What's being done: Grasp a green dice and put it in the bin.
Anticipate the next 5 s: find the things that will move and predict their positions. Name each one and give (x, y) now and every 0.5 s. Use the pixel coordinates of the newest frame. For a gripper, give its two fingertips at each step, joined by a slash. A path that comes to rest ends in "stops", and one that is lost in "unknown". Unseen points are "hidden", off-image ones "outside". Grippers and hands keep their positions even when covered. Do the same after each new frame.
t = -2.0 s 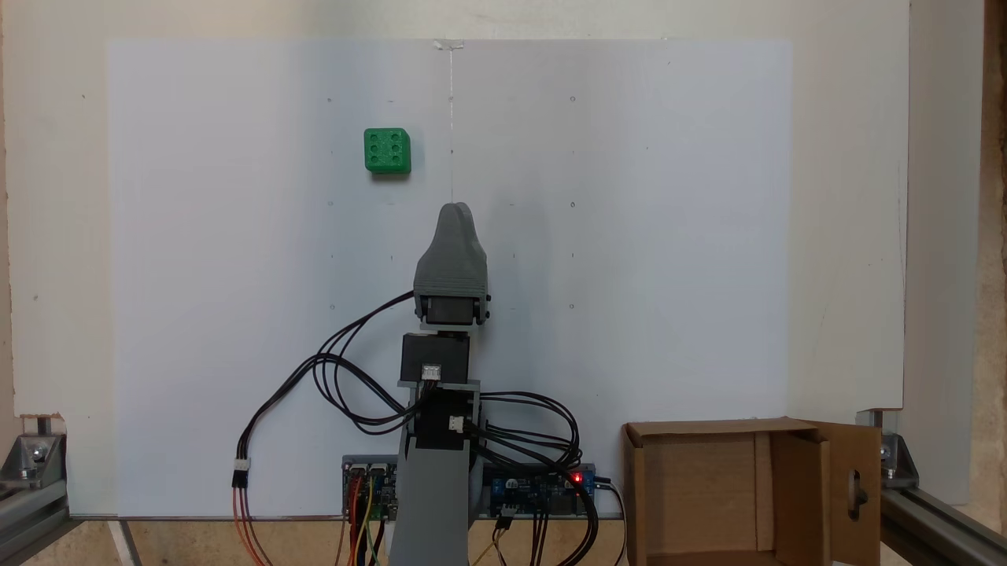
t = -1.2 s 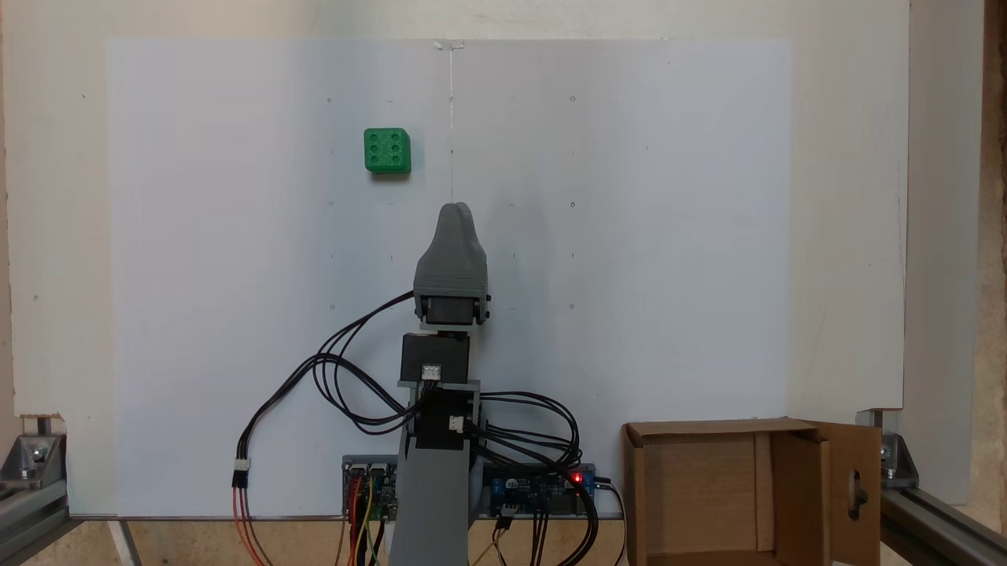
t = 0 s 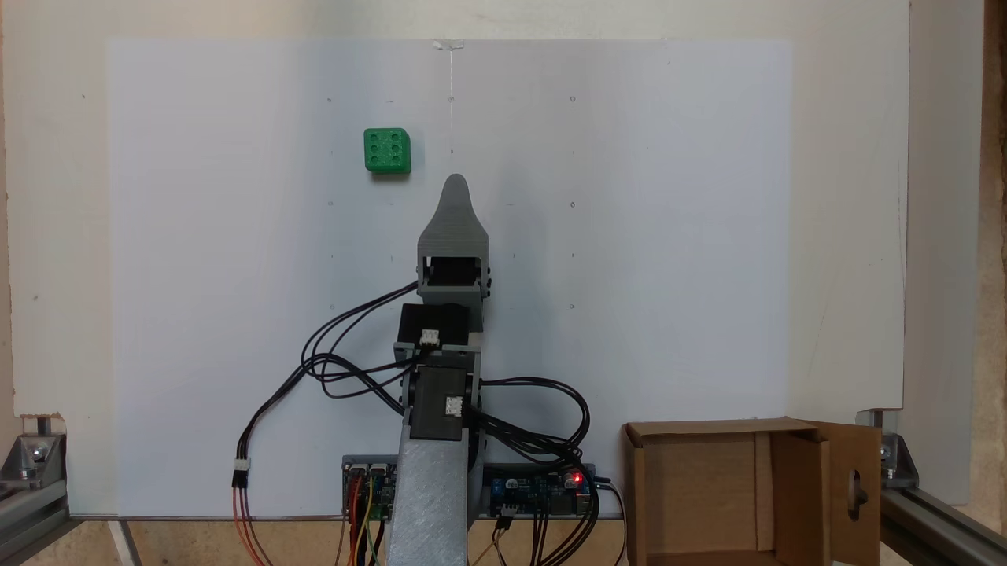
gripper: (453, 167)/(455, 208) (420, 184)/(419, 243) (414, 133)/(413, 204) (417, 100)/(404, 170) (381, 97)/(377, 169) (387, 100)/(382, 169) (389, 93)/(384, 161) (392, 90)/(385, 155) (393, 92)/(387, 156) (384, 97)/(380, 161) (383, 94)/(379, 156)

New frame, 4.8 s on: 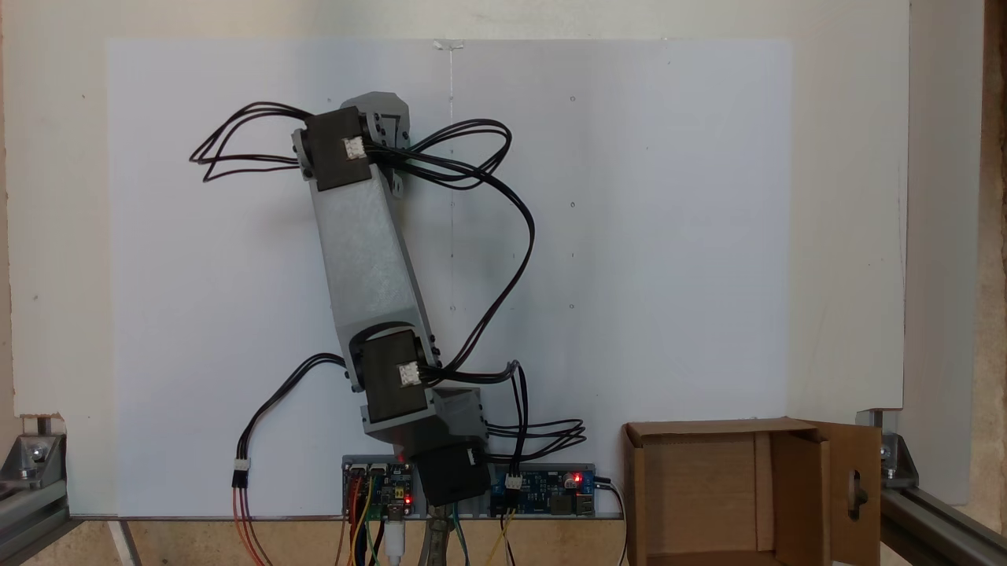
green dice: (387, 151) (387, 151) (387, 151) (387, 151) (387, 153) (387, 154) hidden (695, 294) (716, 434) (716, 482) (721, 504)
gripper: (383, 95)/(379, 158) (387, 93)/(382, 155) (390, 96)/(385, 155) (390, 113)/(387, 156) (390, 118)/(386, 156) (391, 129)/(389, 158) (434, 109)/(426, 139) (641, 159)/(616, 180) (788, 437)/(751, 435) (769, 498)/(732, 495) (885, 525)/(809, 512)

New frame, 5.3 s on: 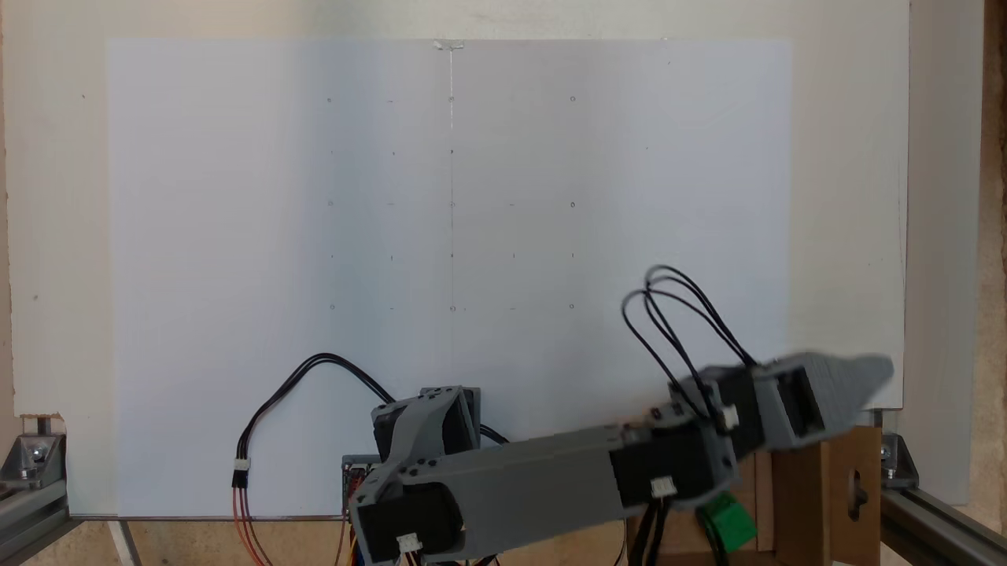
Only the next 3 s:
gripper: (919, 360)/(839, 363) (580, 27)/(563, 87) (426, 113)/(437, 156) (445, 167)/(453, 187) (457, 221)/(465, 211) (453, 246)/(463, 224) (455, 235)/(464, 220)

